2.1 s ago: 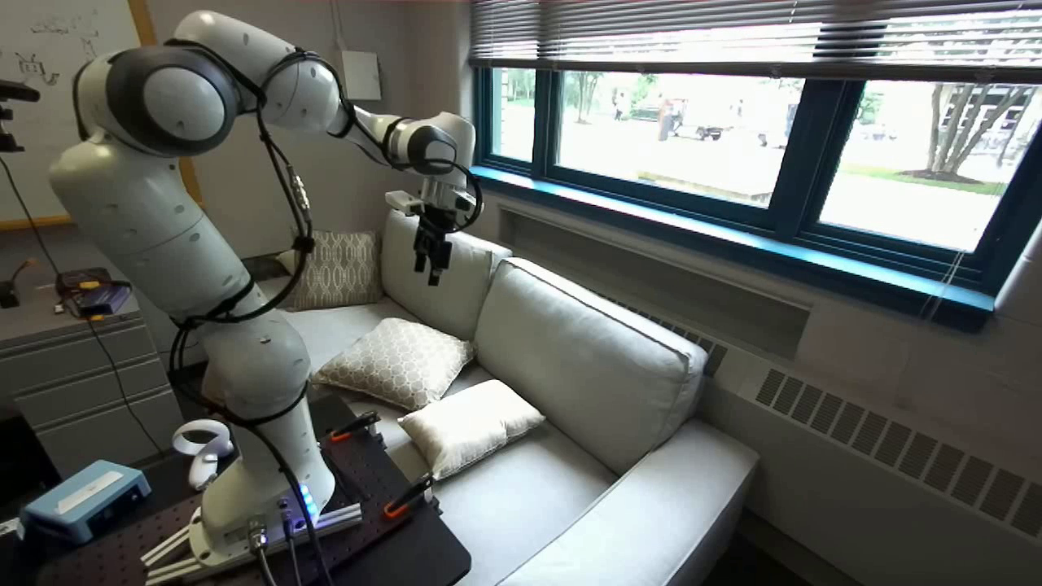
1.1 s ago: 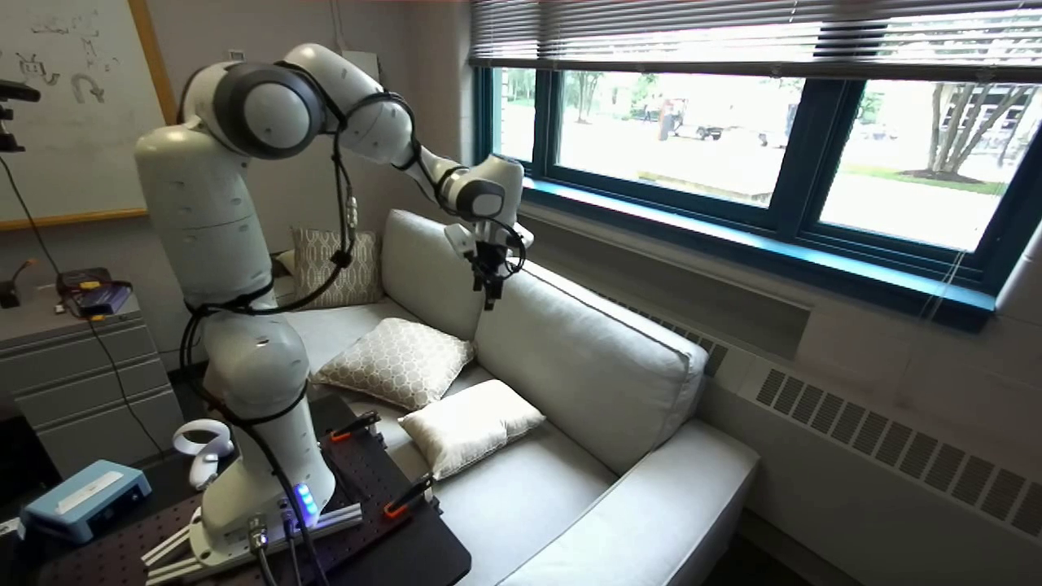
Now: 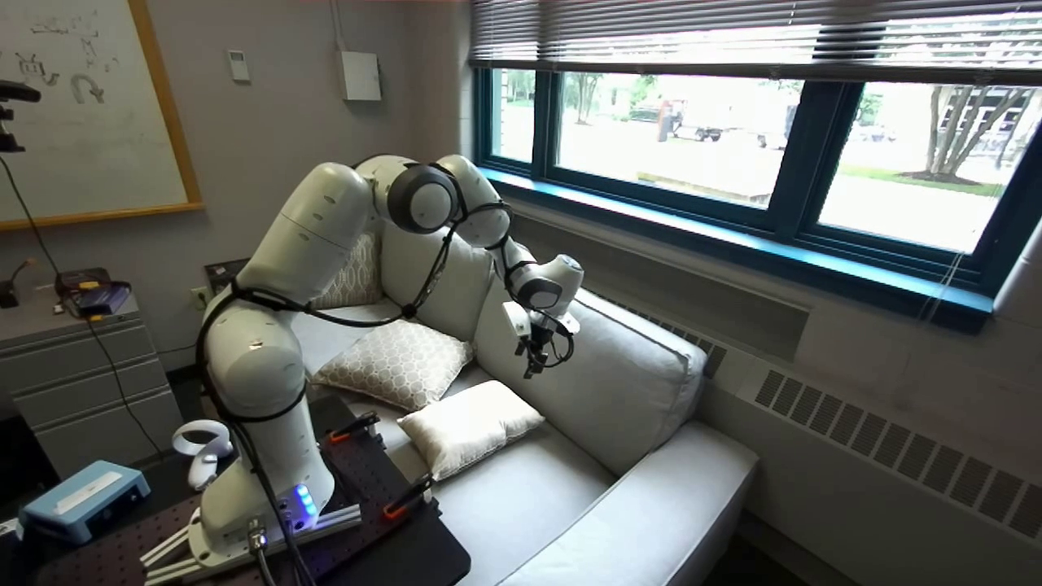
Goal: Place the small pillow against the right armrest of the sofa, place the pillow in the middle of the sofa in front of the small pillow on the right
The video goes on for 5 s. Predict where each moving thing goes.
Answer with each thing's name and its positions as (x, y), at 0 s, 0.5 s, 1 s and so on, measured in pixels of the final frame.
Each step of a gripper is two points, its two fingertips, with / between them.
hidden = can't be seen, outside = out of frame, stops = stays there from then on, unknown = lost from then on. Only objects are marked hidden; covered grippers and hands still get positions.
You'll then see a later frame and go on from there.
small cream pillow: (469, 426) (469, 426) (469, 426) (469, 426) (467, 426) (465, 426) (463, 425) (465, 423) (476, 418) (491, 408) (501, 406)
gripper: (528, 376)/(519, 355) (531, 384)/(520, 362) (527, 417)/(514, 393) (503, 440)/(492, 415) (478, 434)/(469, 408) (461, 432)/(453, 406) (453, 424)/(449, 413) (455, 418)/(454, 416) (478, 415)/(478, 414) (505, 400)/(505, 398) (521, 386)/(521, 385)

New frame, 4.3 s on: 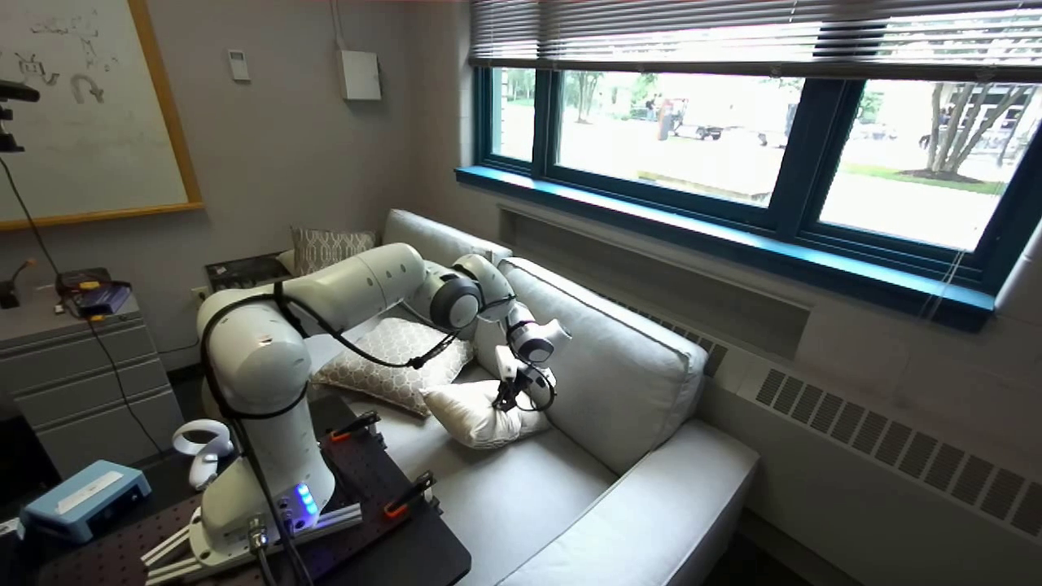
small cream pillow: (485, 413) (497, 403) (504, 412) (520, 451) (520, 472) (530, 442) (527, 399) (526, 395) (509, 412) (512, 422) (523, 414)
gripper: (493, 409)/(493, 407) (516, 390)/(516, 389) (522, 390)/(523, 389) (520, 413)/(521, 412) (521, 429)/(523, 428) (531, 404)/(532, 402) (529, 355)/(530, 353) (522, 345)/(523, 343) (509, 374)/(510, 373) (516, 389)/(517, 389) (526, 372)/(528, 372)

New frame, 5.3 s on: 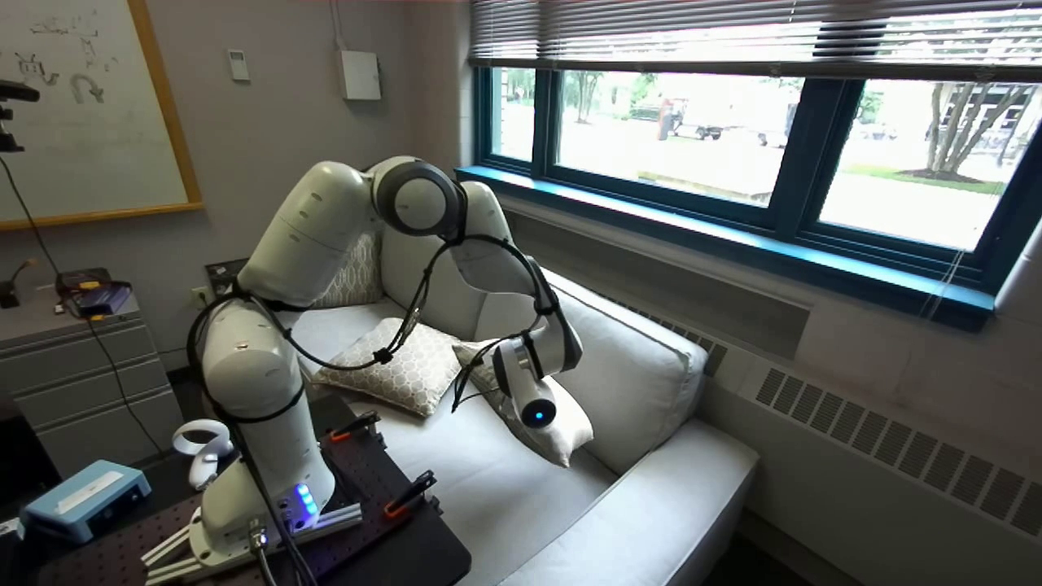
small cream pillow: (527, 404) (485, 412) (493, 434) (529, 440) (560, 442) (565, 449) (567, 458) (570, 456) (573, 450) stops
gripper: (514, 356)/(516, 355) (480, 356)/(482, 355) (490, 386)/(492, 386) (534, 395)/(536, 395) (571, 406)/(573, 407) (573, 413)/(575, 414) (576, 449)/(578, 449) (591, 489)/(594, 490) (569, 519)/(594, 525) (549, 439)/(583, 434) (516, 367)/(540, 354)

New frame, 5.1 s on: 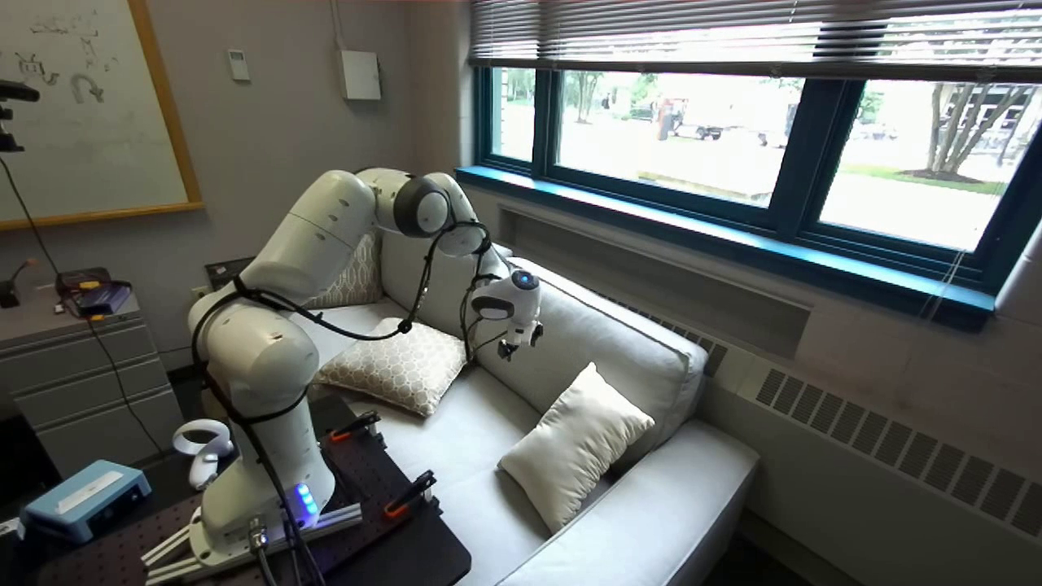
gripper: (509, 359)/(531, 345) (490, 374)/(505, 360) (495, 384)/(508, 376) (499, 393)/(512, 388) (512, 399)/(524, 391) (519, 416)/(527, 407) (544, 422)/(548, 416) (538, 420)/(541, 413) (536, 409)/(536, 400) (554, 413)/(552, 403) (564, 421)/(562, 416)

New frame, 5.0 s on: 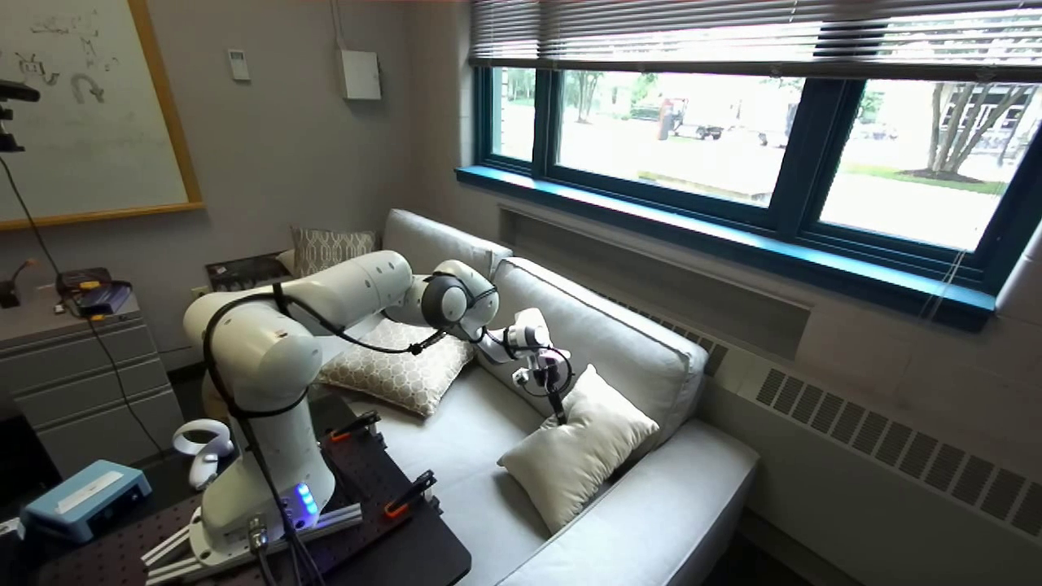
small cream pillow: (576, 448) (574, 448) (555, 433) (531, 420) (514, 422) (510, 441) (515, 418) (515, 395) (495, 380) (492, 390) (523, 419)
gripper: (564, 421)/(562, 416) (558, 420)/(558, 419) (534, 406)/(534, 405) (513, 376)/(513, 375) (513, 391)/(513, 389) (509, 429)/(510, 427) (508, 412)/(509, 410) (531, 378)/(532, 377) (519, 364)/(521, 362) (518, 374)/(520, 373) (544, 408)/(546, 406)

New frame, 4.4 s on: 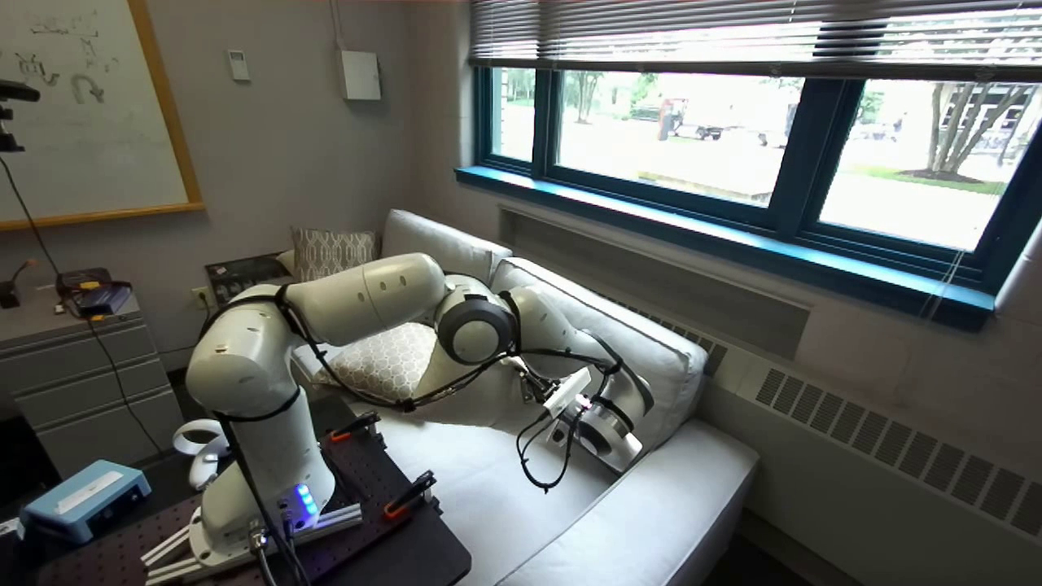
small cream pillow: (485, 384) (517, 413) (549, 443) (536, 427) (499, 430) (495, 450) (529, 470) (554, 472) (573, 492) (580, 516) (569, 503)
gripper: (515, 367)/(516, 365) (539, 403)/(541, 401) (557, 414)/(558, 412) (535, 395)/(536, 393) (504, 390)/(504, 388) (507, 410)/(507, 408) (547, 438)/(547, 436) (571, 442)/(571, 440) (619, 493)/(619, 491) (630, 537)/(639, 520) (605, 501)/(623, 476)

